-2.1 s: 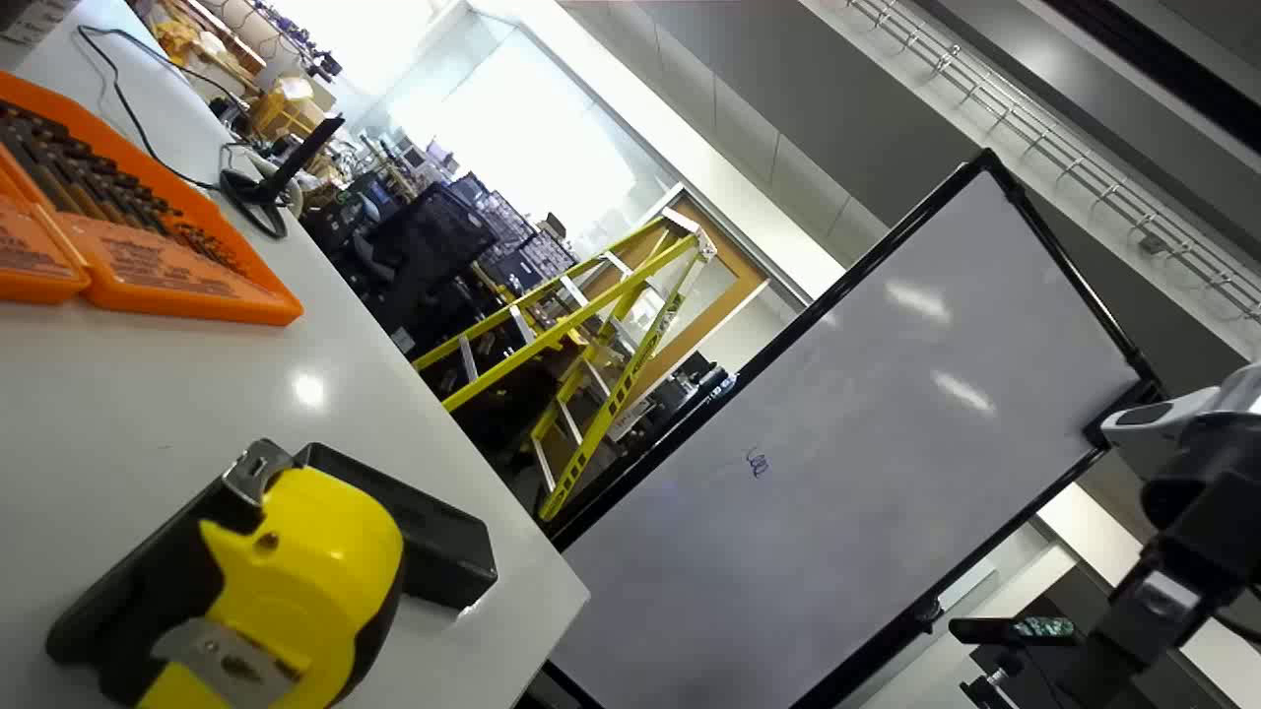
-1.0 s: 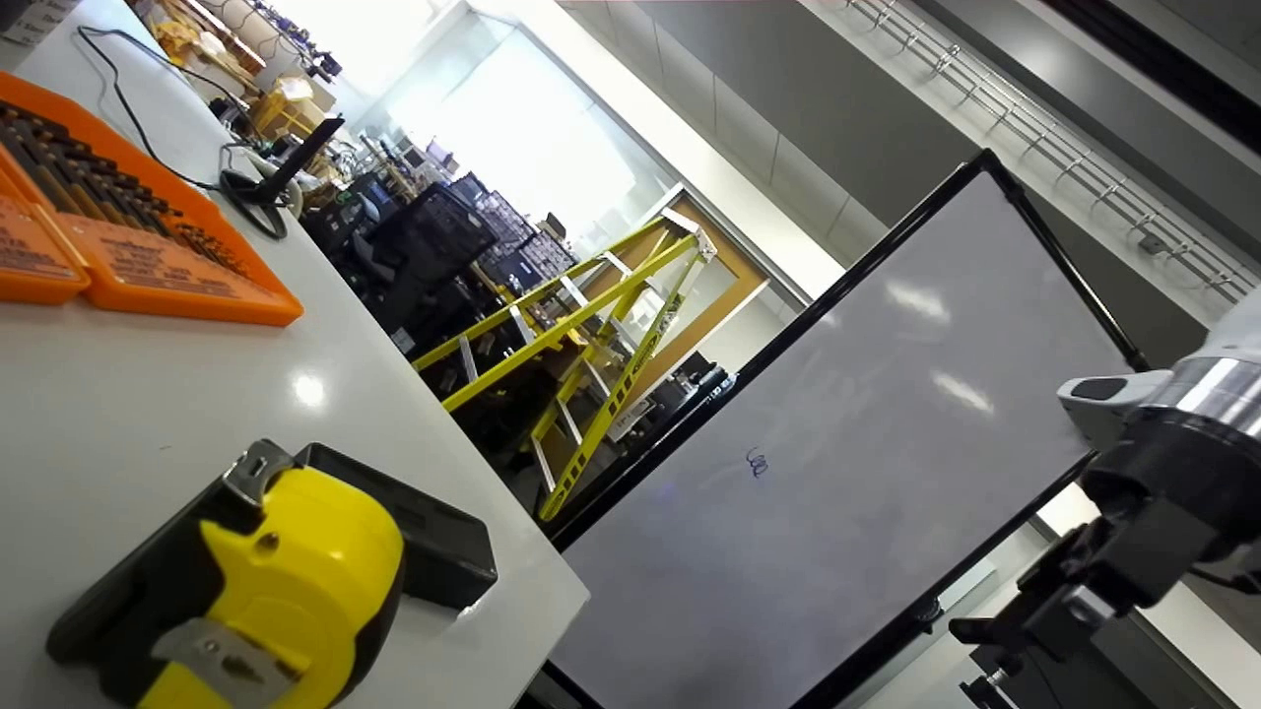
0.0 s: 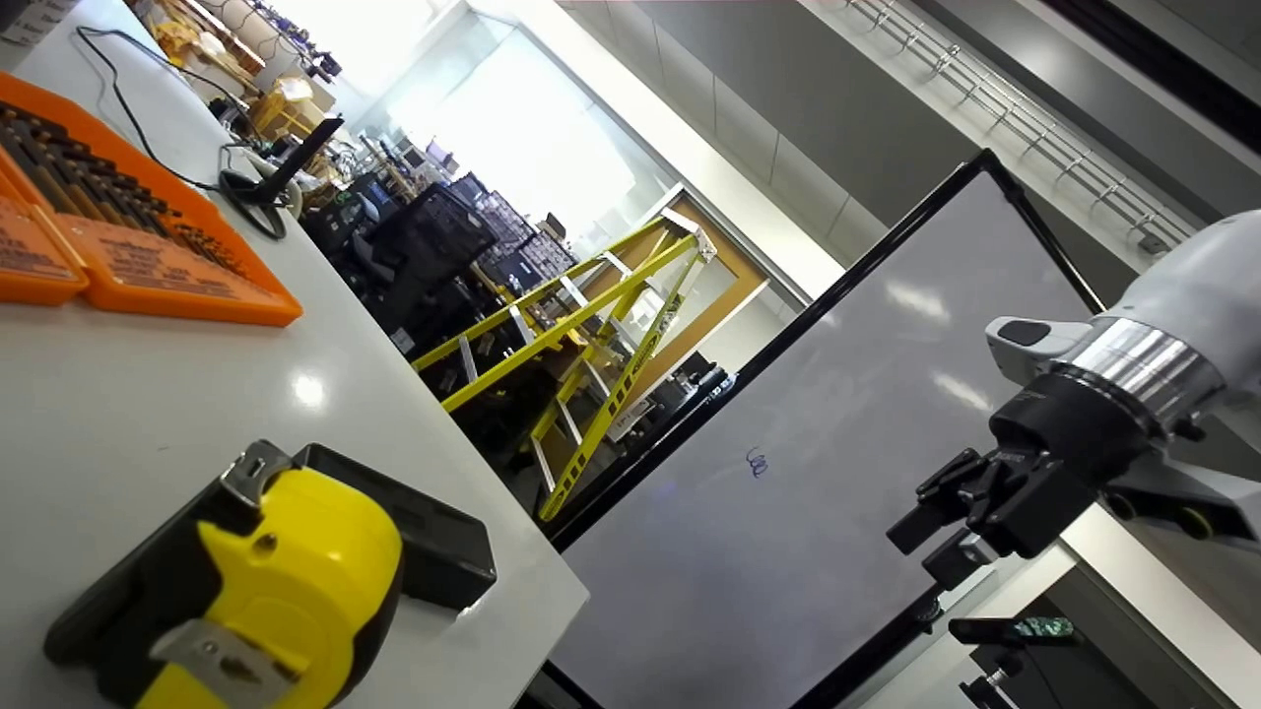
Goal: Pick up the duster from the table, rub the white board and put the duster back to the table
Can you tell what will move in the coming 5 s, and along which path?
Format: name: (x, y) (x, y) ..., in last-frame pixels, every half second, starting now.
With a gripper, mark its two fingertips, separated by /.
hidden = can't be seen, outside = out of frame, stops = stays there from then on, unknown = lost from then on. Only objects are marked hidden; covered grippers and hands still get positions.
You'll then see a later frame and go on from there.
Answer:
gripper: (895, 543)/(933, 574) (798, 451)/(815, 492) (702, 379)/(737, 434) (644, 405)/(684, 477) (624, 413)/(660, 493) (530, 408)/(545, 504) (462, 411)/(467, 508) (410, 427)/(412, 535) (400, 450)/(406, 571) (409, 454)/(417, 575) (415, 461)/(423, 578)

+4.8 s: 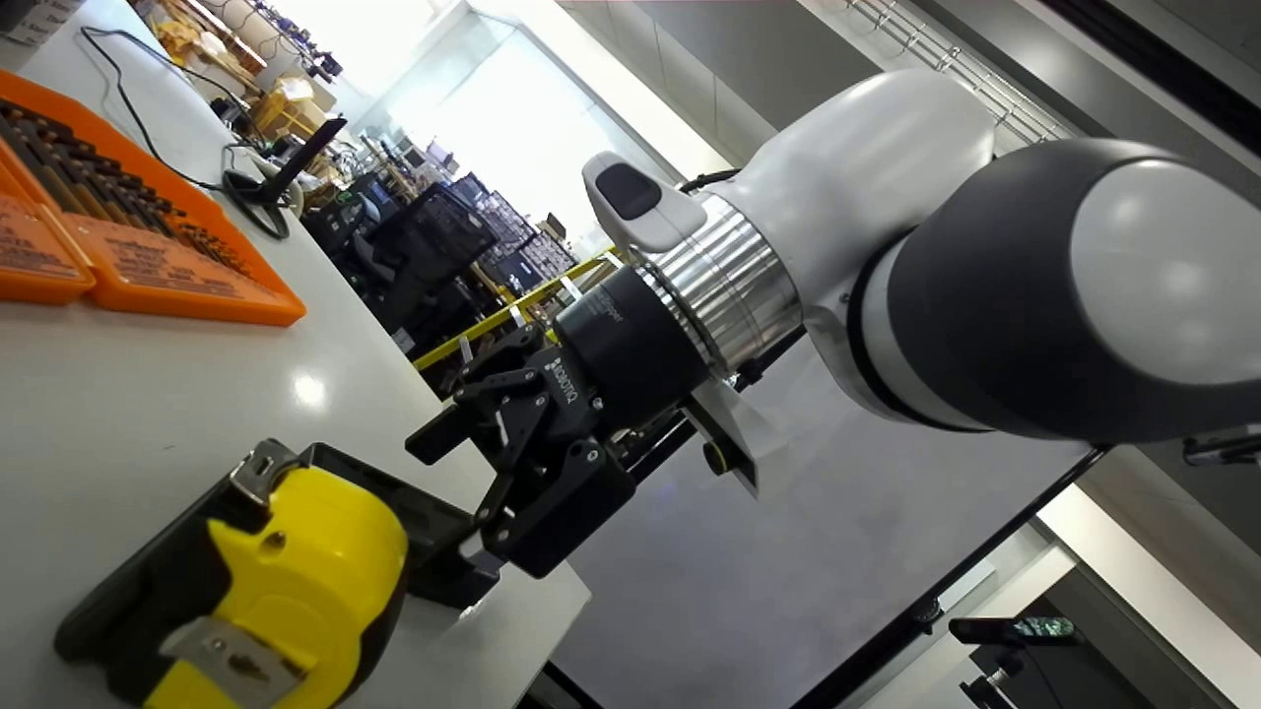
black whiteboard duster: (390, 528) (390, 528) (390, 528) (433, 492) (596, 485) (729, 528) (782, 541) (805, 532) (838, 519) (847, 516) (867, 506)
gripper: (414, 459)/(421, 577) (415, 470)/(423, 586) (399, 517)/(403, 588) (427, 492)/(426, 556) (605, 465)/(607, 515) (743, 521)/(748, 565) (772, 539)/(778, 584) (804, 522)/(803, 557) (848, 507)/(842, 537) (853, 507)/(847, 537) (876, 494)/(868, 524)

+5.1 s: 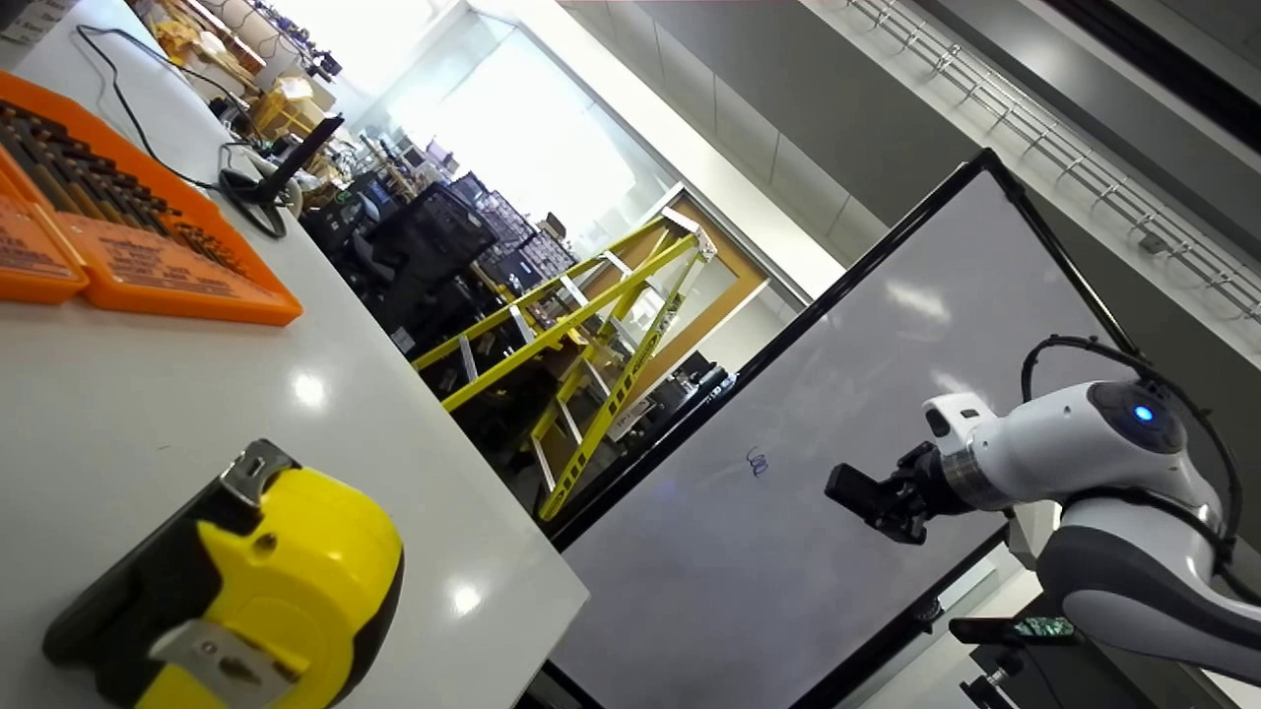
black whiteboard duster: (871, 504) (868, 471) (849, 475) (830, 466) (821, 460) (818, 456) (810, 449) (794, 448) (785, 446) (786, 443) (775, 445)
gripper: (880, 490)/(872, 520) (883, 463)/(865, 488) (867, 468)/(846, 491) (844, 455)/(828, 481) (826, 451)/(813, 478) (827, 450)/(813, 477) (825, 437)/(810, 463) (806, 439)/(789, 462) (796, 444)/(777, 465) (803, 440)/(785, 461) (793, 438)/(774, 459)

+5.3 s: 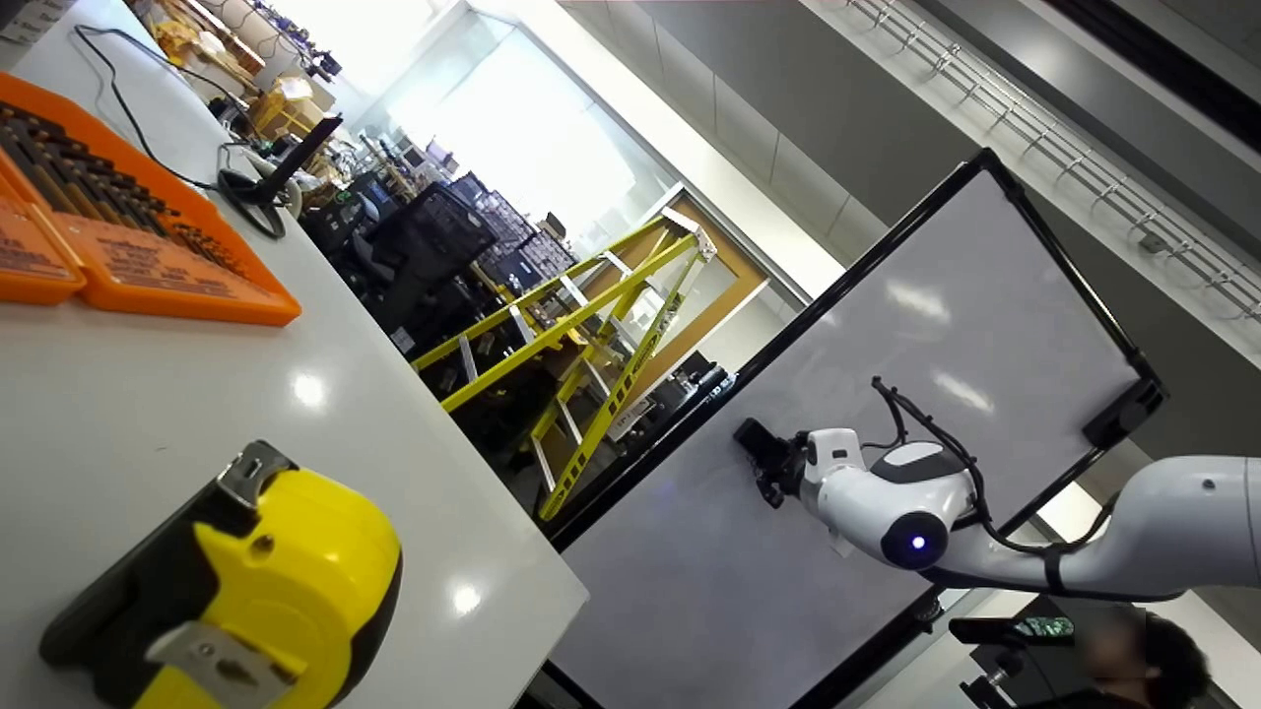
black whiteboard duster: (764, 449) (739, 469) (757, 462) (771, 457) (761, 471) (763, 478) (798, 465) (819, 455) (787, 475) (759, 490) (748, 465)
gripper: (778, 446)/(761, 468) (754, 467)/(738, 490) (770, 461)/(753, 483) (789, 452)/(772, 474) (774, 470)/(758, 493) (768, 478)/(752, 501) (814, 463)/(796, 484) (836, 451)/(817, 471) (803, 472)/(785, 493) (771, 495)/(755, 517) (759, 459)/(741, 482)

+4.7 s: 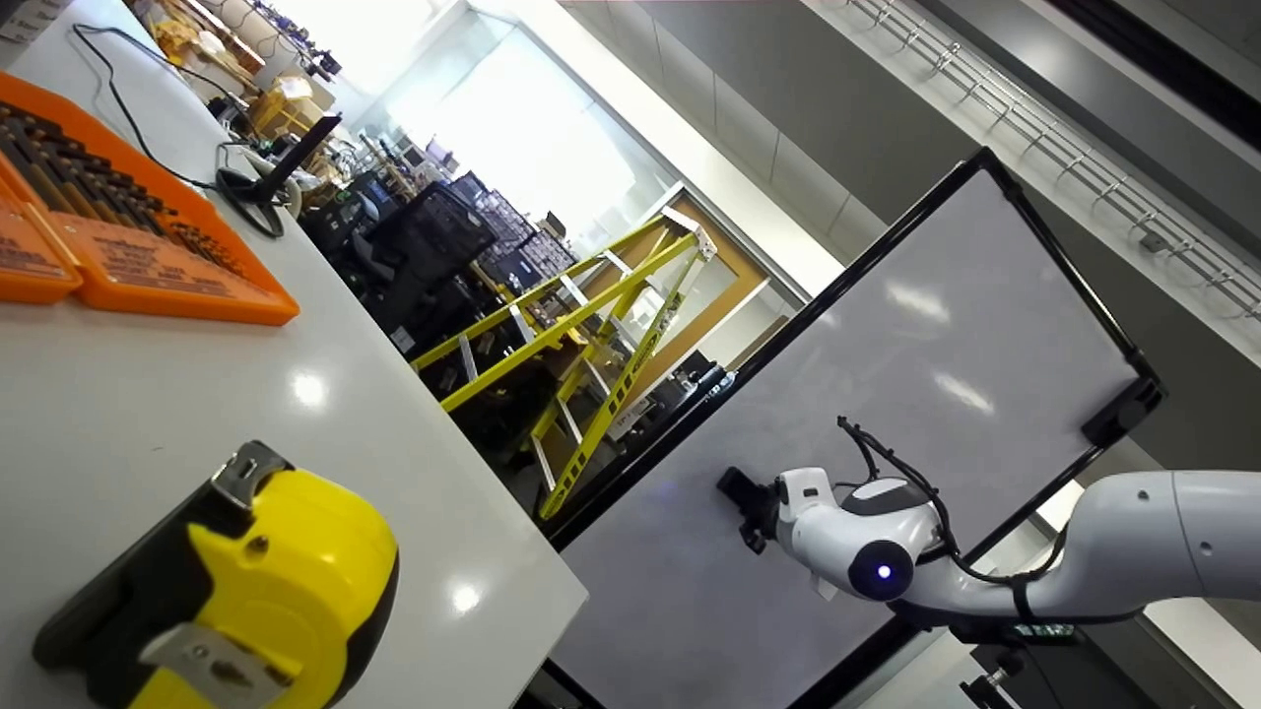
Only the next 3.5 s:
black whiteboard duster: (747, 496) (748, 440) (732, 432) (719, 445) (694, 410) (656, 372) (566, 341) (464, 447)
gripper: (761, 493)/(746, 516) (758, 432)/(739, 457) (739, 425)/(725, 461) (725, 436)/(716, 478) (710, 419)/(698, 458) (674, 362)/(658, 397) (557, 332)/(535, 375) (511, 447)/(485, 530)

